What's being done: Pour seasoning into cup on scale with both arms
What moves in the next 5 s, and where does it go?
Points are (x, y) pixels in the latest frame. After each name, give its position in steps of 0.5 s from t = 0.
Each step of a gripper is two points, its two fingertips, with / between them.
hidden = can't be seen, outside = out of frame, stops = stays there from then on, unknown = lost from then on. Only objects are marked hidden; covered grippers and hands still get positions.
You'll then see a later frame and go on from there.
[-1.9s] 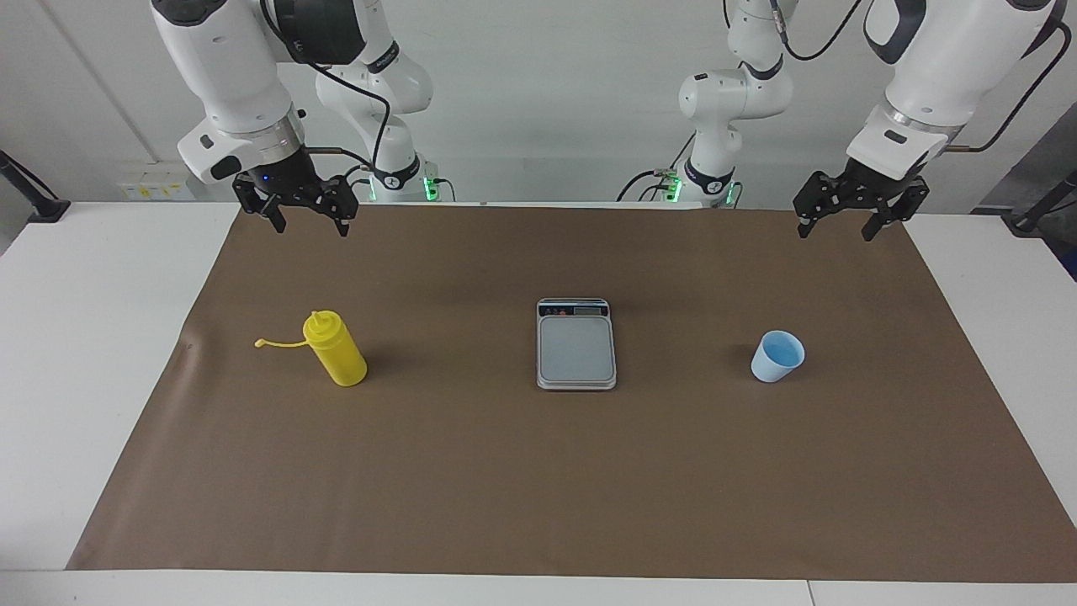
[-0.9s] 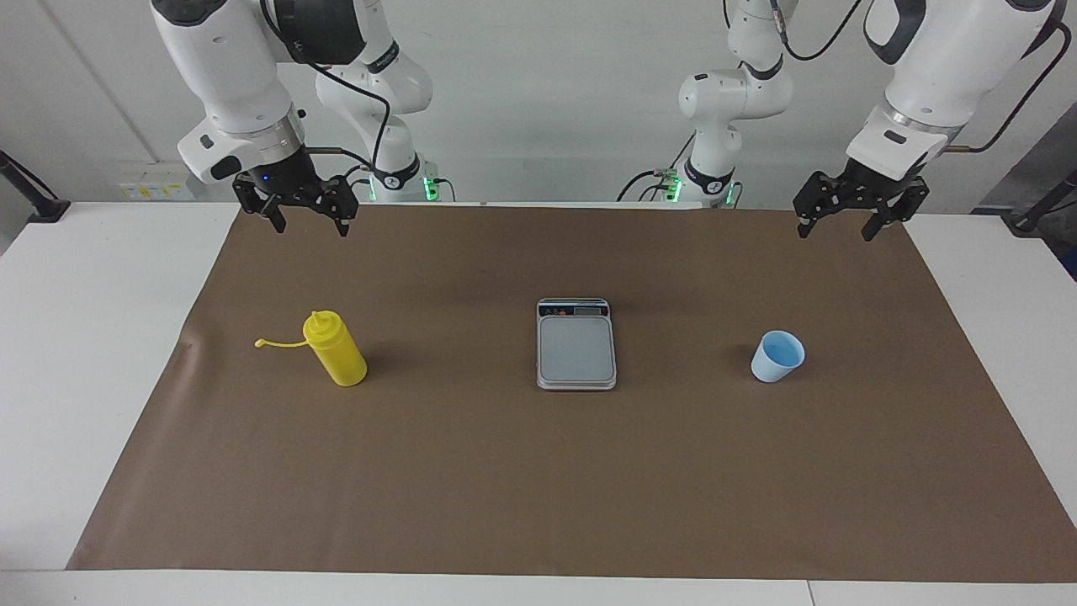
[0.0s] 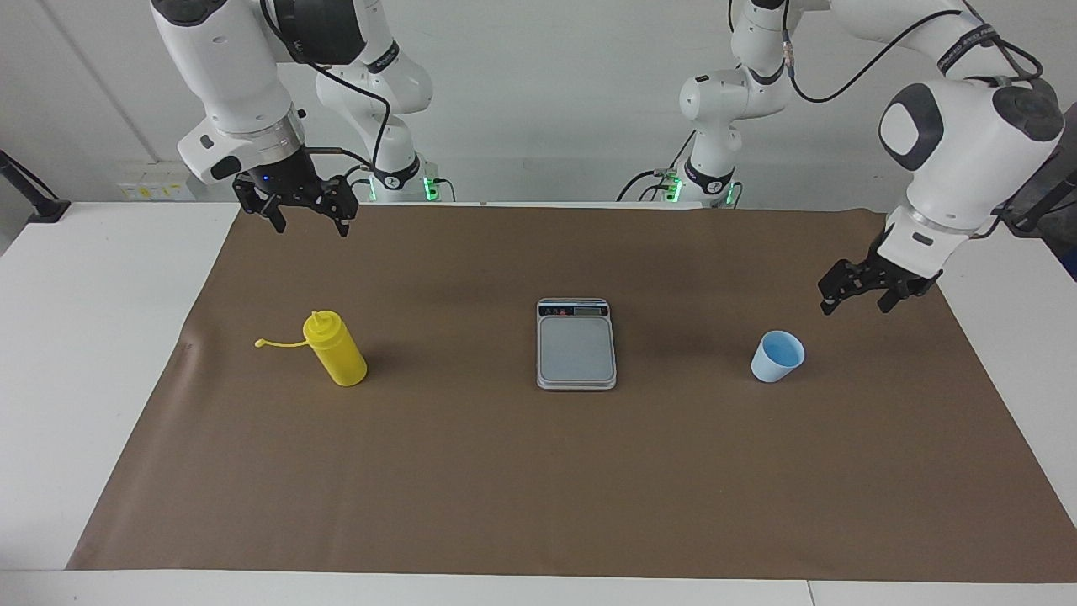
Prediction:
light blue cup: (777, 355) (777, 355) (777, 355) (777, 355) (780, 351) (767, 342) (690, 335) (610, 332) (585, 332) (575, 333) (575, 332)
robot's left gripper: (830, 314)/(883, 311) (802, 347)/(842, 335) (788, 351)/(824, 335) (787, 353)/(812, 343) (796, 349)/(798, 349) (812, 337)/(814, 336) (703, 335)/(705, 335) (627, 329)/(628, 329) (603, 330)/(605, 330) (591, 331)/(594, 331) (596, 332)/(635, 327)
robot's right gripper: (285, 228)/(343, 231) (285, 228)/(343, 231) (285, 228)/(343, 231) (285, 228)/(343, 232) (285, 228)/(343, 232) (285, 228)/(343, 232) (285, 228)/(343, 232) (278, 228)/(336, 232) (266, 228)/(323, 233) (265, 229)/(320, 238) (268, 228)/(315, 243)

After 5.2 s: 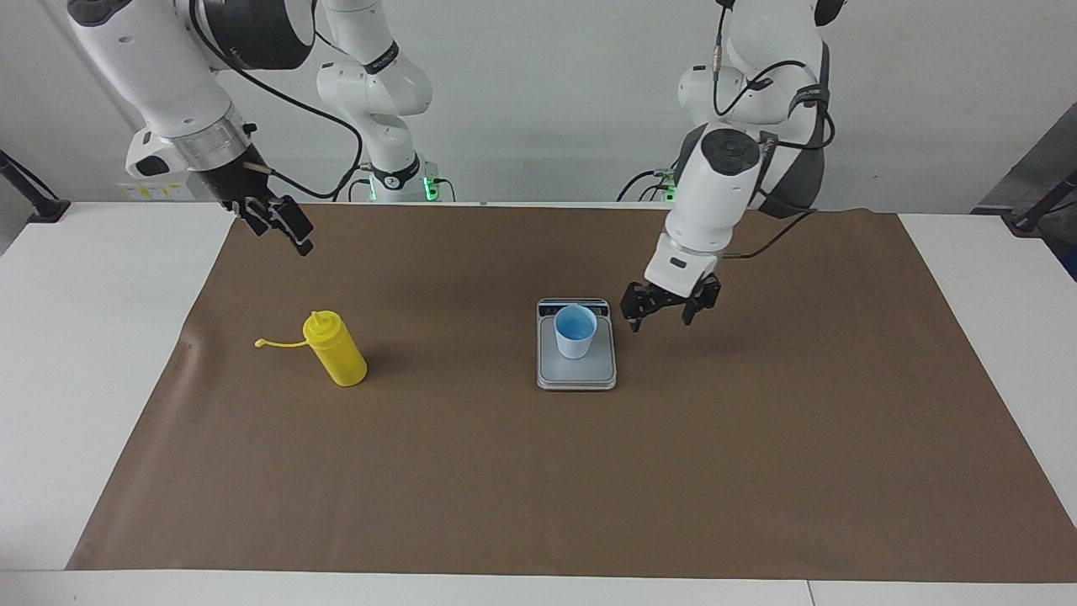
yellow squeeze bottle: (335, 348) (335, 348) (335, 348) (335, 348) (335, 348) (336, 349) (350, 346) (394, 344) (454, 345) (494, 342) (505, 347)
robot's left gripper: (637, 329)/(684, 323) (736, 318)/(787, 315) (784, 275)/(840, 277) (817, 236)/(876, 236) (817, 240)/(875, 240) (826, 226)/(886, 226) stops
robot's right gripper: (265, 231)/(307, 250) (251, 253)/(258, 289) (241, 292)/(234, 331) (282, 323)/(272, 362) (327, 329)/(321, 367) (346, 331)/(340, 368) (350, 334)/(345, 362) (410, 322)/(405, 348) (464, 334)/(461, 359) (501, 331)/(505, 353) (510, 339)/(518, 357)

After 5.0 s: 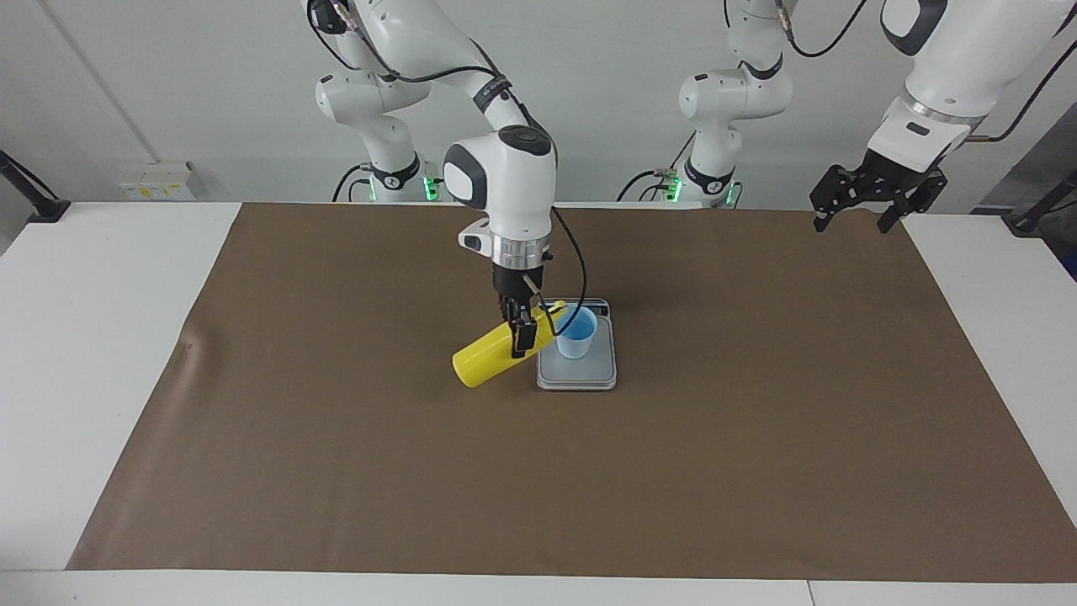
yellow squeeze bottle: (505, 347) (503, 352) (500, 353) (509, 352) (512, 352) (510, 351) (495, 350) (456, 345) (411, 343) (376, 347) (371, 345)
robot's right gripper: (510, 338)/(517, 357) (505, 345)/(520, 361) (499, 347)/(515, 362) (504, 349)/(520, 364) (508, 348)/(523, 364) (508, 348)/(522, 364) (499, 346)/(508, 364) (467, 334)/(469, 355) (425, 330)/(423, 354) (382, 337)/(377, 360) (387, 333)/(381, 354)

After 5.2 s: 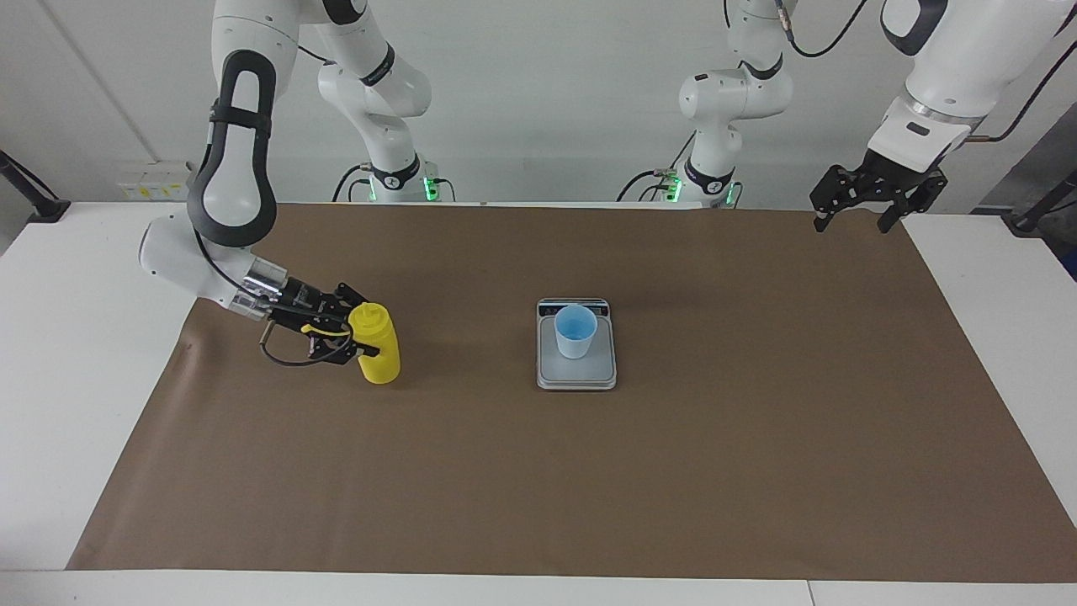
robot's right gripper: (387, 332)/(380, 353) (389, 333)/(383, 354) (388, 337)/(382, 359) (391, 330)/(384, 361) (354, 336)/(343, 376) (301, 327)/(289, 365) (276, 292)/(271, 327) (297, 255)/(317, 285) (280, 251)/(323, 270) (284, 246)/(338, 254) (305, 236)/(362, 239)

